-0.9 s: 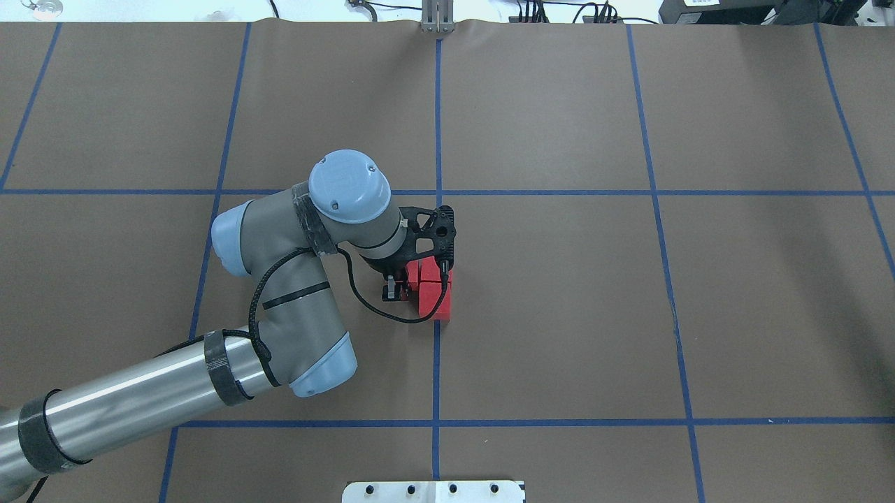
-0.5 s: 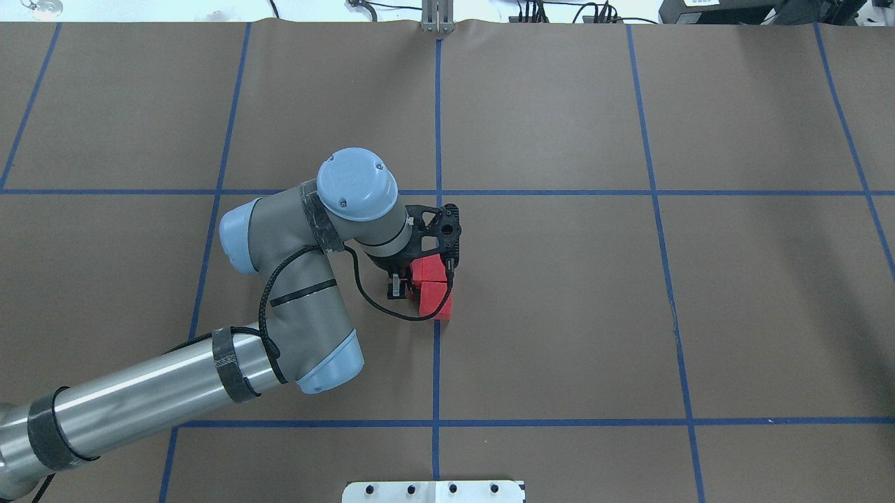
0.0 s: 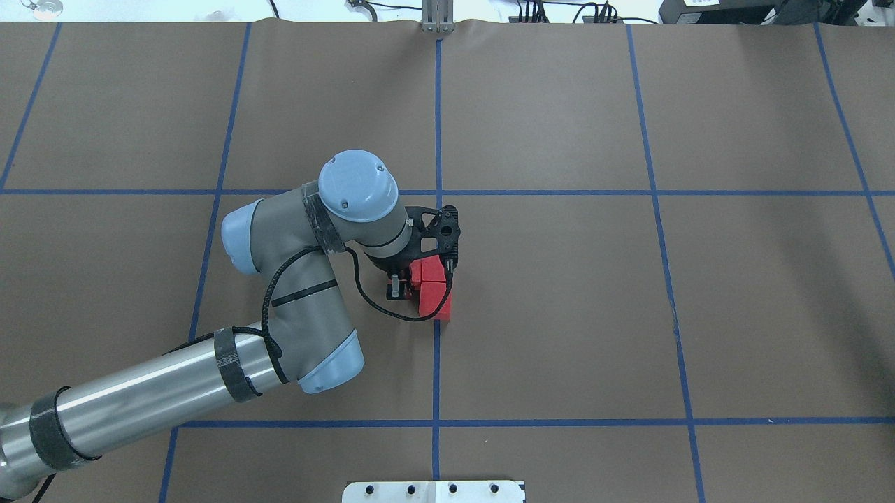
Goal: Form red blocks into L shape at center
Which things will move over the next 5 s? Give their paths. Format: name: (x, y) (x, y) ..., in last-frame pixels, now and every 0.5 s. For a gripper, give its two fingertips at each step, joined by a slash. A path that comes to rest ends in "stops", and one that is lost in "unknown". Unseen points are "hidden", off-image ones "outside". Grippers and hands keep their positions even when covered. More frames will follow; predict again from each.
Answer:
robot's left gripper: (411, 261)/(410, 289) (410, 261)/(409, 289) (410, 261)/(409, 289) (410, 262)/(409, 290) (413, 261)/(412, 289) (415, 260)/(414, 288) (416, 254)/(414, 291) (416, 241)/(414, 290) (410, 232)/(408, 283) (383, 213)/(385, 264) (281, 142)/(302, 186)

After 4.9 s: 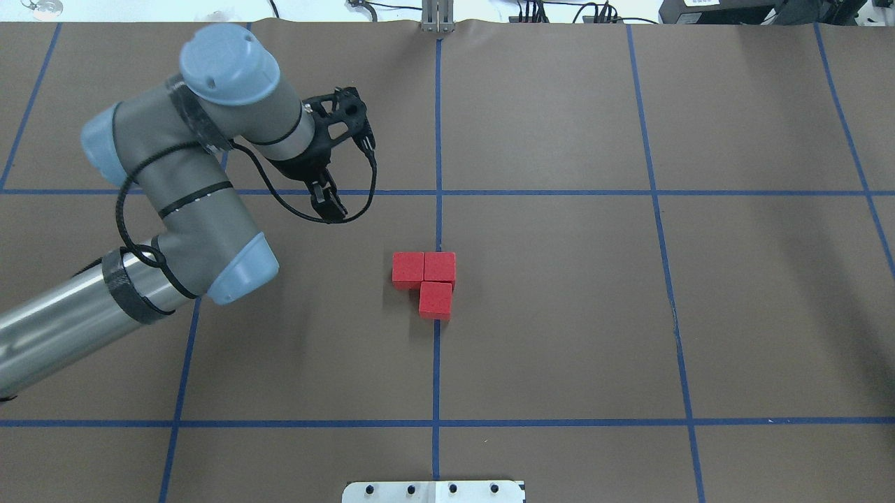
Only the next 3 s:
robot's left gripper: (321, 163)/(336, 210) (146, 108)/(185, 136) outside/(8, 146) outside outside outside outside

